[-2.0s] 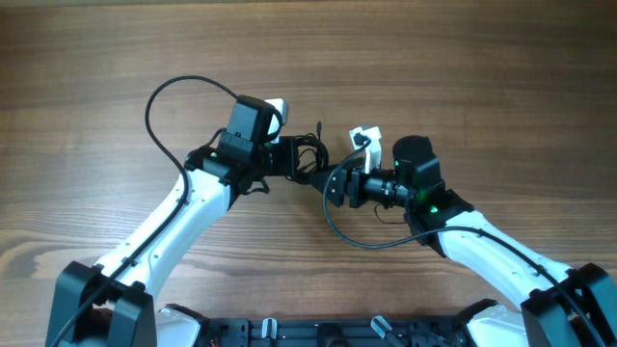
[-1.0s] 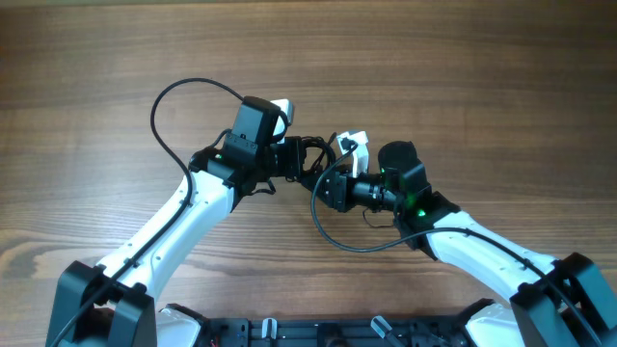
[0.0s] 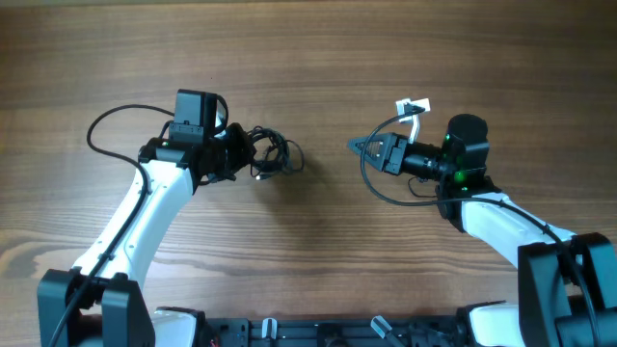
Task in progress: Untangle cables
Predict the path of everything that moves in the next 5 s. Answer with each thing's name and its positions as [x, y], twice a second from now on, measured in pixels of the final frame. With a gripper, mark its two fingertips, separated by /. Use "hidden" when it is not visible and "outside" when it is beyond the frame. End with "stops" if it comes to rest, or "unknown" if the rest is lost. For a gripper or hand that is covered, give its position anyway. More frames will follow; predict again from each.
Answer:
tangled black cables: [272, 153] [293, 156] [297, 156] [299, 157] [293, 152] [286, 154] [289, 152] [300, 147] [290, 155] [290, 153] [303, 166]
robot's left gripper: [251, 152]/[252, 151] [278, 150]/[280, 150] [279, 149]/[281, 149] [285, 151]/[287, 151] [273, 151]/[274, 150] [251, 147]/[252, 146] [264, 142]/[266, 142] [284, 151]/[285, 149] [270, 150]/[271, 149] [259, 144]/[260, 142] [282, 150]/[284, 150]
robot's right gripper: [349, 143]/[354, 142] [301, 160]/[318, 149] [297, 174]/[311, 165] [301, 172]/[302, 171] [344, 148]/[344, 148] [340, 134]/[357, 136] [294, 169]/[300, 167] [291, 162]/[297, 163] [310, 196]/[311, 196] [306, 194]/[324, 197] [300, 169]/[310, 170]

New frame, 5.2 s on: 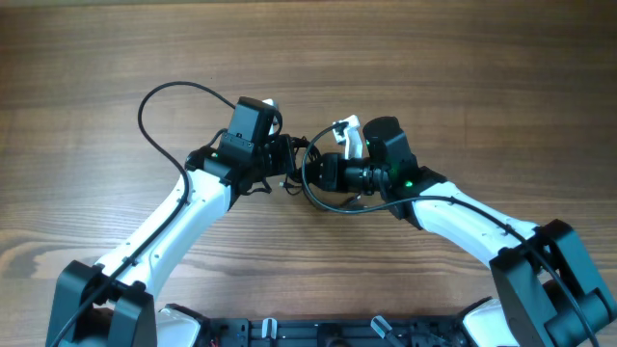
tangled black cables: [308, 172] [291, 156] [285, 147] [296, 155] [302, 156] [301, 149] [304, 140] [322, 154] [337, 169] [343, 164] [345, 162]
robot's left gripper: [288, 153]/[290, 153] [269, 150]/[270, 149] [258, 142]/[258, 140] [260, 144]/[262, 143] [280, 150]/[281, 149] [282, 151]/[284, 150] [274, 132]/[275, 130] [323, 152]/[324, 152] [312, 152]/[342, 158] [331, 177]/[348, 165] [333, 164]/[334, 163]
robot's right gripper: [301, 172]/[306, 173] [310, 174]/[310, 174] [310, 187]/[335, 195] [311, 144]/[331, 144] [303, 162]/[317, 164] [319, 154]/[319, 154] [338, 157]/[371, 176] [343, 154]/[356, 149] [357, 153]/[358, 153] stops

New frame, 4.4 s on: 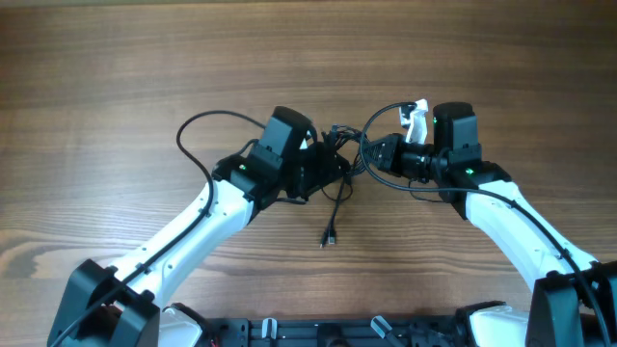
tangled black cables: [343, 164] [345, 162] [347, 161] [351, 155] [361, 140] [369, 131] [372, 135] [376, 149] [377, 160] [375, 150] [364, 141]
robot's left gripper: [331, 175]/[348, 165] [335, 167]/[336, 166] [339, 161]/[340, 162] [340, 151]/[341, 152] [291, 131]/[317, 128] [333, 150]/[343, 146] [367, 153]/[379, 157] [362, 152]/[372, 156] [386, 169]/[386, 169] [341, 120]/[353, 125] [328, 147]/[363, 130]
robot's right gripper: [362, 150]/[362, 150] [357, 153]/[357, 154] [367, 148]/[378, 143] [367, 153]/[368, 153] [405, 136]/[406, 137] [388, 126]/[389, 126] [387, 131]/[388, 131] [386, 134]/[386, 134] [387, 137]/[387, 137] [399, 143]/[400, 143] [394, 124]/[395, 125]

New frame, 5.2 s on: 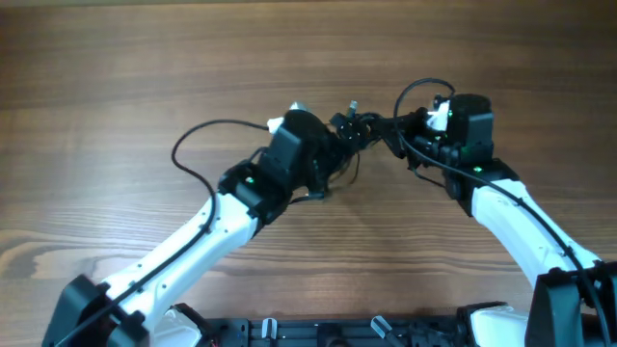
tangled black cables: [358, 138] [359, 135] [365, 145] [371, 161] [362, 156] [361, 148] [370, 149] [377, 155] [377, 156] [369, 153] [372, 160]
robot's left gripper: [336, 159]/[365, 128] [359, 148]/[363, 121] [345, 122]/[345, 122] [366, 173]/[366, 174] [348, 159]/[348, 159] [347, 149]/[347, 149] [364, 152]/[364, 152] [386, 158]/[386, 158] [386, 157]/[386, 157] [357, 144]/[357, 144] [363, 147]/[363, 147]
robot's right gripper: [377, 123]/[377, 124] [367, 126]/[368, 126] [393, 124]/[398, 133] [382, 148]/[385, 142] [384, 150]/[384, 150] [394, 130]/[396, 130] [385, 133]/[387, 141] [388, 134]/[389, 140] [374, 139]/[376, 144] [445, 136]/[445, 137] [440, 147]/[445, 155]

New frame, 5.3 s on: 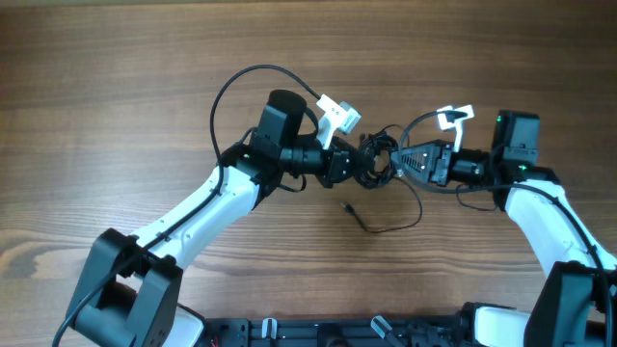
tangled black cables: [380, 170] [382, 179] [368, 172] [357, 165] [357, 166] [362, 168] [371, 171] [372, 172] [378, 182] [381, 168] [377, 165]
robot's left gripper: [373, 163]/[373, 163] [376, 172]/[376, 172] [347, 149]/[347, 149] [349, 159]/[349, 159] [348, 157]/[348, 158] [359, 164]/[359, 165] [354, 158]/[354, 158] [357, 154]/[357, 154] [369, 176]/[369, 177] [345, 149]/[378, 150] [341, 152]/[368, 142]
robot's right gripper: [393, 155]/[398, 153] [415, 150]/[425, 156] [400, 157]/[409, 156] [380, 155]/[387, 149] [377, 164]/[385, 160] [410, 156]/[423, 167] [458, 158]/[476, 177] [405, 156]/[407, 151] [379, 162]/[380, 158] [391, 146]/[392, 147] [388, 138]/[390, 139]

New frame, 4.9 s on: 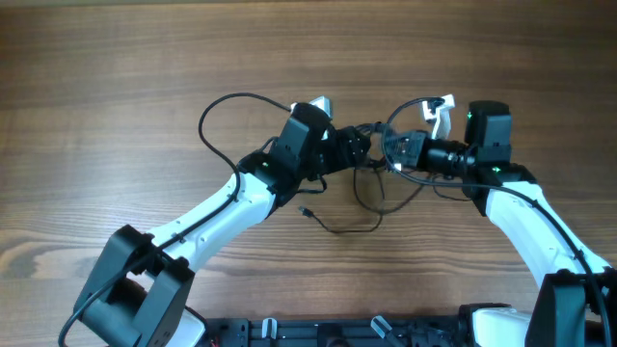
tangled black cables: [376, 166] [381, 161] [380, 162] [380, 163] [383, 166] [377, 170] [374, 173] [373, 173] [368, 173] [362, 173] [355, 173]
robot's left gripper: [344, 150]/[370, 142] [350, 150]/[358, 139] [369, 164]/[370, 161] [363, 161]/[364, 160] [314, 115]/[314, 115] [333, 163]/[358, 170] [347, 143]/[365, 167] [344, 147]/[362, 172] [330, 129]/[348, 140] [287, 138]/[316, 137] [311, 124]/[348, 142]
robot's right gripper: [381, 143]/[382, 143] [394, 135]/[395, 135] [392, 140]/[394, 140] [389, 141]/[390, 142] [406, 146]/[408, 146] [387, 148]/[388, 148] [386, 151]/[387, 151] [386, 152]/[387, 152] [379, 158]/[380, 158] [374, 159]/[375, 160] [373, 161]/[374, 160]

